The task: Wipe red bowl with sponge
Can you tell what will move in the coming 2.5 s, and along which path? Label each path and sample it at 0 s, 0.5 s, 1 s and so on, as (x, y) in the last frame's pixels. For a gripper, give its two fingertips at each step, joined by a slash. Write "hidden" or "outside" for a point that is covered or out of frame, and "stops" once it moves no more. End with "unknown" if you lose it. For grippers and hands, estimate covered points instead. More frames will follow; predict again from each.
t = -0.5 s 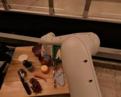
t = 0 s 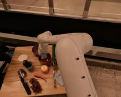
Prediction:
blue sponge: (44, 56) (46, 57) (46, 57) (44, 56) (44, 57) (43, 57)
robot gripper: (41, 56)/(47, 56) (43, 57)/(49, 57) (42, 57)/(49, 57) (41, 56)/(48, 56) stops

